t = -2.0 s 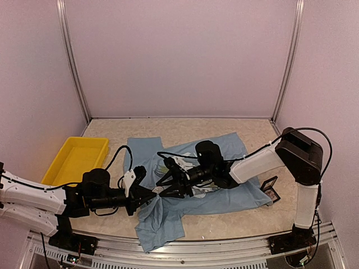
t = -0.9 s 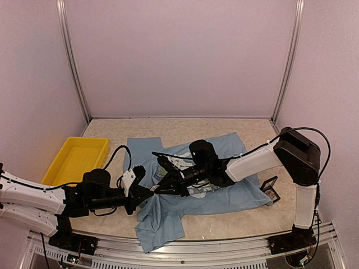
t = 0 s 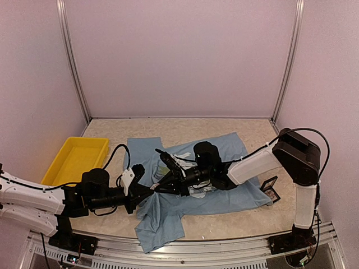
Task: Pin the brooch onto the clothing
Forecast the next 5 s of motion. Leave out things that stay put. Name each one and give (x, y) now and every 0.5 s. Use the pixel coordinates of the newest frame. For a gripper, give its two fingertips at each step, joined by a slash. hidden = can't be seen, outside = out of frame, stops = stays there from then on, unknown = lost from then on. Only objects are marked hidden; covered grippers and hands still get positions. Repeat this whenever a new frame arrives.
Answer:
round orange portrait brooch: (155, 187) (155, 187) (156, 187) hidden hidden (169, 196) stops
robot's left gripper: (153, 191)/(154, 191) (153, 190)/(153, 190) (153, 190)/(153, 190) (161, 188)/(165, 193) (162, 205)/(167, 221) (149, 167)/(161, 177) (139, 161)/(152, 164) (145, 161)/(158, 164) (147, 156)/(159, 160) stops
robot's right gripper: (156, 189)/(156, 187) (156, 188)/(156, 186) (160, 187)/(160, 182) (174, 172)/(175, 163) (186, 181)/(187, 171) (206, 161)/(211, 157) (227, 150)/(234, 144) (253, 146)/(261, 136) (273, 175)/(285, 174) (267, 188)/(279, 191) (267, 188)/(277, 192)

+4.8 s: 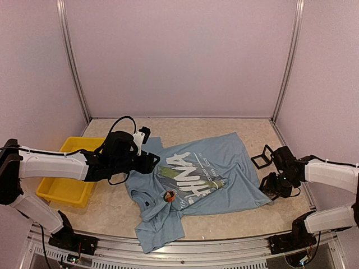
round white-backed brooch: (270, 193) (271, 188) (271, 187) (270, 186) (270, 186) (271, 185) (272, 184) (272, 184) hidden hidden hidden
black hinged display case: (269, 188) (271, 183) (271, 182) (271, 181) (271, 180) (271, 179) (272, 179) (273, 180) stops
robot's right gripper: (266, 188)/(277, 192) (270, 183)/(279, 188) (271, 179)/(277, 182) (270, 177)/(276, 182) (271, 180)/(280, 186) (267, 179)/(278, 185) (270, 180)/(277, 184) (275, 180)/(276, 180) (277, 178)/(278, 178) (286, 167)/(287, 167) (262, 120)/(262, 120)

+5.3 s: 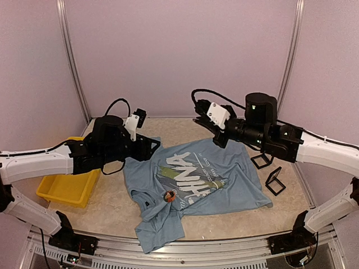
round white-backed brooch: hidden (179, 118) (177, 119) (175, 122) (174, 124) (172, 125) (163, 123) (159, 133) stops
robot's left gripper: (146, 139)/(159, 144) (150, 119)/(159, 120) (163, 118)/(168, 119) (169, 120)/(170, 120) (171, 121)/(172, 121) (171, 123)/(171, 123) (160, 119)/(160, 119) (158, 130)/(158, 131) (154, 129)/(154, 129) stops
robot's right gripper: (198, 120)/(198, 119) (178, 121)/(178, 121) (174, 123)/(174, 122) (170, 128)/(170, 128) (169, 129)/(169, 129) (168, 130)/(168, 130) (168, 136)/(170, 120) (190, 96)/(195, 75) (174, 138)/(170, 130) (165, 138)/(163, 136) (162, 136)/(162, 135)

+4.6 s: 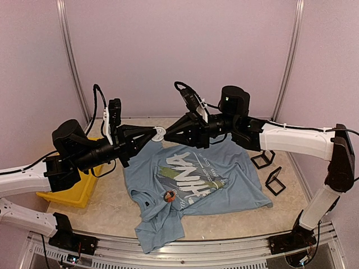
blue printed T-shirt: (191, 185) (191, 185) (191, 185) (191, 185) (191, 185) (191, 178) (192, 172) stops
round orange portrait brooch: (169, 196) (169, 196) (169, 196) (169, 196) (169, 196) (156, 190) (156, 184) hidden (156, 184) (157, 185) (159, 187)
round white-backed brooch: (158, 134) (158, 133) (158, 132) (162, 132) (208, 158) (221, 155) (214, 142) (197, 175) (201, 187) (211, 186) (210, 181)
robot's left gripper: (155, 130)/(155, 130) (155, 129)/(155, 129) (156, 130)/(156, 130) (148, 123)/(156, 131) (129, 170)/(138, 170) (134, 151)/(143, 150) (128, 139)/(139, 140) (155, 186)/(165, 193) (156, 194)/(164, 200) (131, 190)/(143, 194) (165, 204)/(172, 215)
robot's right gripper: (164, 138)/(163, 136) (162, 136)/(162, 135) (161, 136)/(161, 135) (164, 132)/(164, 132) (208, 159)/(208, 159) (223, 156)/(223, 156) (220, 142)/(220, 142) (192, 176)/(192, 176) (203, 189)/(203, 189) (214, 187)/(214, 187) (207, 177)/(207, 177)

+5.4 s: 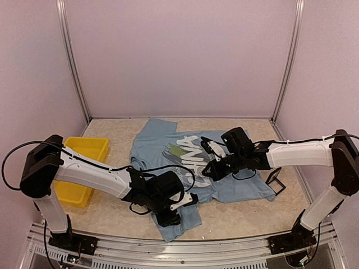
round white-backed brooch: (203, 172) (204, 171) (190, 157) (179, 159) (178, 160) (182, 168) hidden hidden hidden (174, 187) (173, 189)
robot's left gripper: (174, 213)/(179, 224) (177, 229)/(179, 235) (156, 178)/(164, 191) (163, 173)/(171, 186) (167, 184)/(171, 193) (171, 190)/(171, 190) (171, 189)/(172, 189) (172, 187)/(172, 187) (172, 187)/(172, 187) (171, 188)/(171, 188) (165, 184)/(168, 192)
robot's right gripper: (203, 173)/(203, 173) (205, 172)/(205, 172) (191, 157)/(191, 157) (180, 160)/(180, 160) (180, 161)/(181, 161) (184, 170)/(184, 169) (180, 176)/(180, 176) (177, 182)/(177, 182) (177, 185)/(177, 185) (176, 186)/(176, 186) (175, 190)/(175, 189)

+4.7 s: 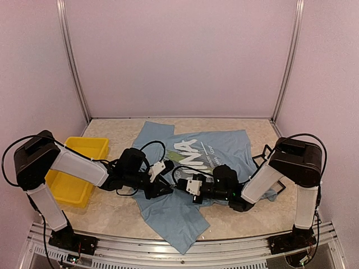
round orange portrait brooch: hidden (158, 192) (159, 193) (160, 195) (161, 196) stops
robot's left gripper: (170, 186)/(172, 191) (163, 182)/(167, 190) (167, 185)/(168, 190) (169, 192)/(169, 192) stops
robot's right gripper: (176, 187)/(176, 187) (175, 191)/(175, 190) (174, 191)/(174, 191) (175, 193)/(175, 192) (177, 197)/(177, 188) (176, 197)/(176, 186) (172, 194)/(172, 190) (174, 198)/(173, 190) (173, 196)/(172, 194) (173, 195)/(173, 195) (173, 192)/(173, 192)

